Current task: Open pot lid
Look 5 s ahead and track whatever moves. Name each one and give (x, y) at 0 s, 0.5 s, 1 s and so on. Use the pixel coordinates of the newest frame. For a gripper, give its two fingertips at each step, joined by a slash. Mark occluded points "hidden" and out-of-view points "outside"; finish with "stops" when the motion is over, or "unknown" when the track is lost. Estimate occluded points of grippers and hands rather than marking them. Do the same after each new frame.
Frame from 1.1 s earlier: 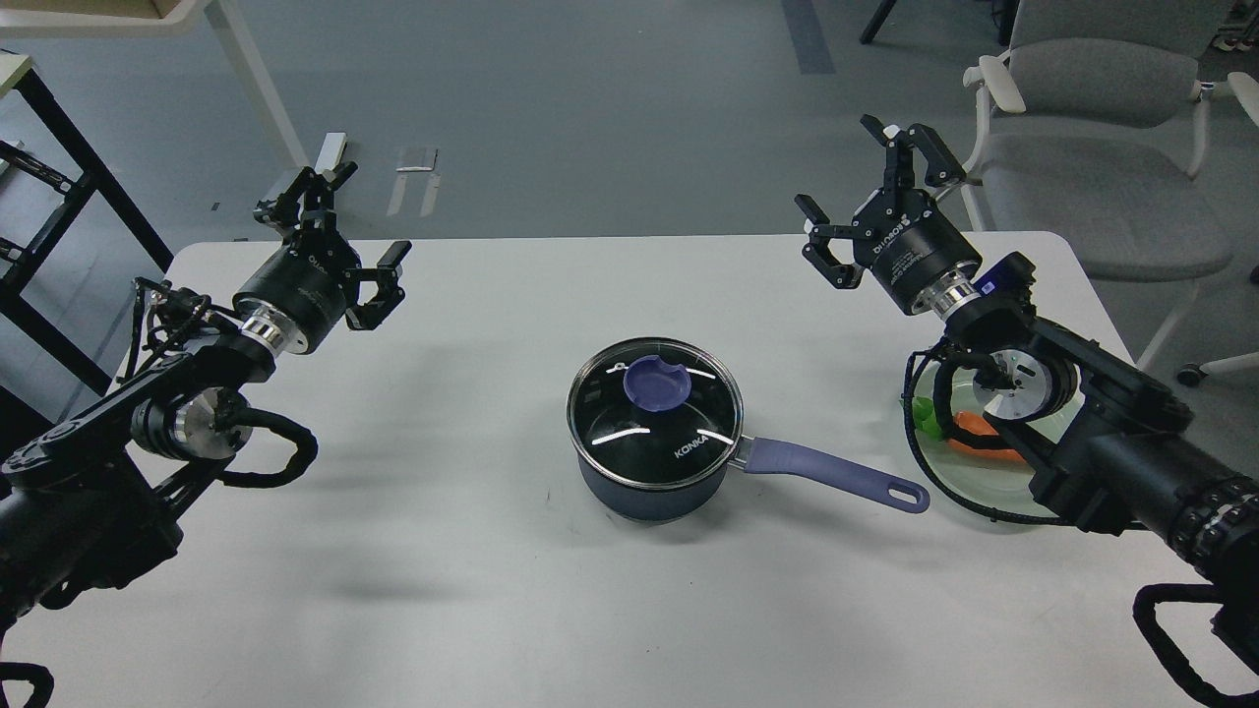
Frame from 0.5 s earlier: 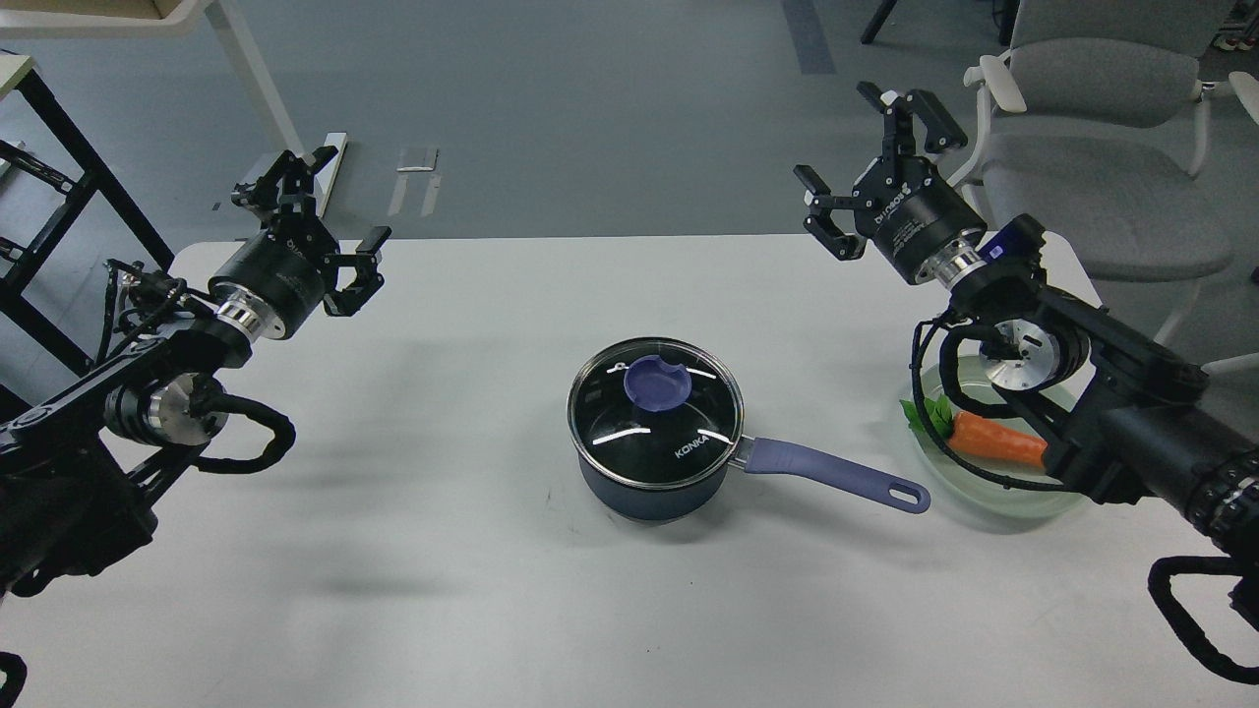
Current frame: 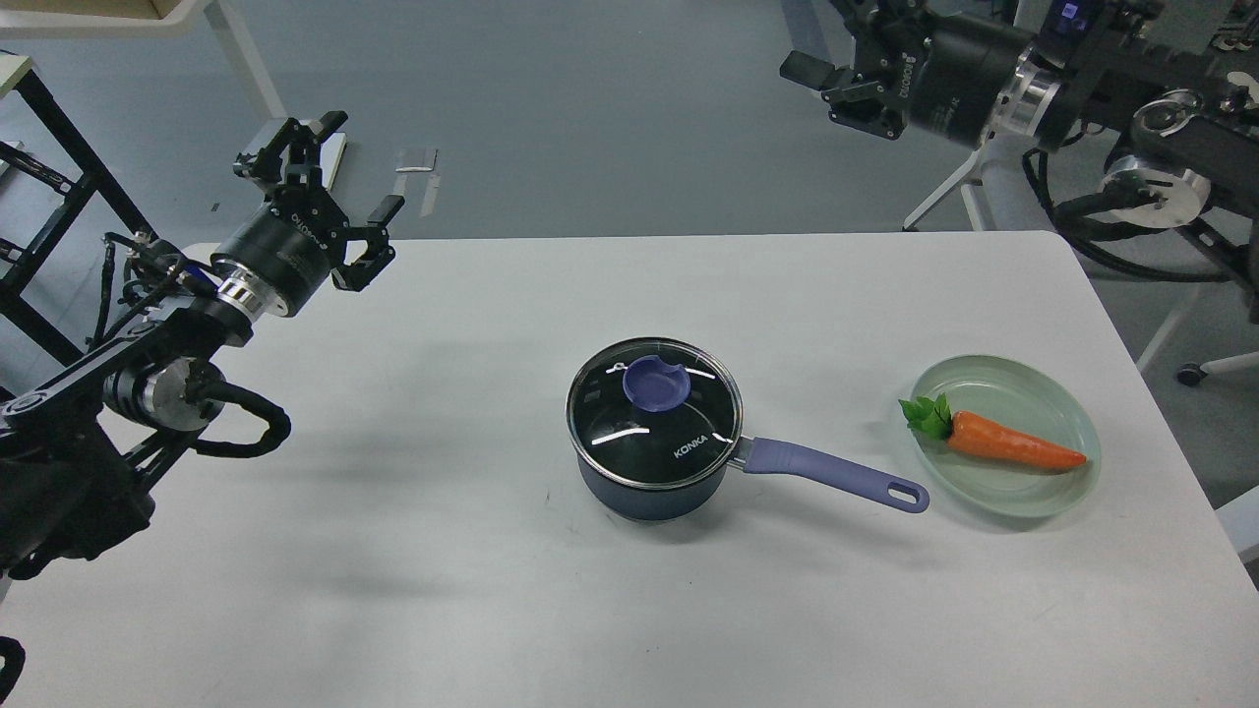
robot's left gripper: (338, 113)/(393, 190) (364, 107)/(415, 186) (375, 106)/(424, 186) (379, 106)/(429, 186) (378, 106)/(427, 185) (381, 107)/(430, 187) (423, 112)/(453, 186) (629, 238)/(585, 222) (686, 366)/(652, 289) (684, 417)/(656, 339) (673, 427)/(643, 351)
robot's right gripper: outside/(788, 60) (729, 321)/(775, 284) (860, 424)/(896, 356) (848, 506)/(879, 445) (818, 500)/(840, 450) (822, 507)/(837, 473) (825, 498)/(834, 477) stops

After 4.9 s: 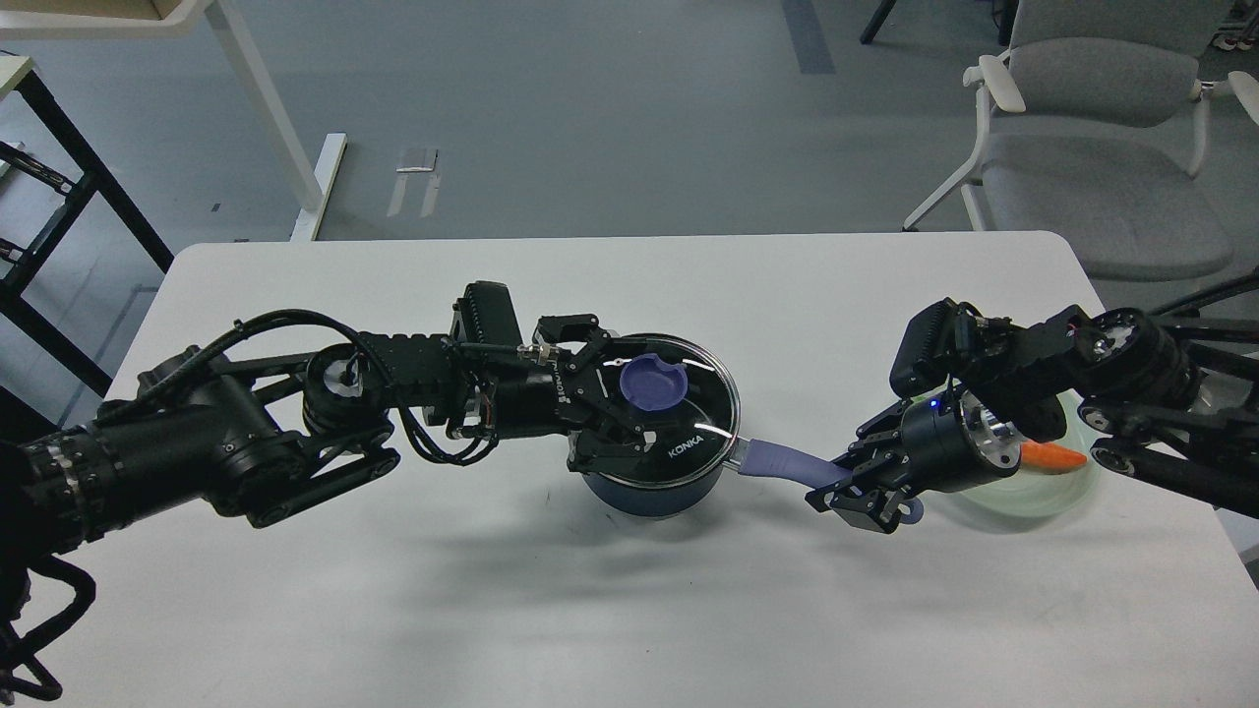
glass lid with blue knob: (653, 409) (651, 409) (561, 406) (471, 403) (388, 424) (376, 433) (365, 442) (356, 448) stops
robot's left gripper: (675, 424)/(645, 349) (672, 413)/(649, 356) (669, 395)/(657, 365) (547, 328)/(532, 297) (400, 407)/(381, 378) (362, 427)/(342, 397) (371, 443)/(331, 391) (381, 418)/(330, 370) (355, 268)/(310, 288) (290, 138)/(301, 212) (267, 91)/(316, 174)
robot's right gripper: (819, 503)/(829, 481) (818, 501)/(827, 479) (818, 502)/(827, 480) (824, 501)/(834, 479) (824, 503)/(834, 480) (832, 496)/(842, 474) (835, 494)/(846, 472) (833, 496)/(844, 472) (834, 513)/(864, 449) (824, 355)/(868, 320) outside/(867, 50)

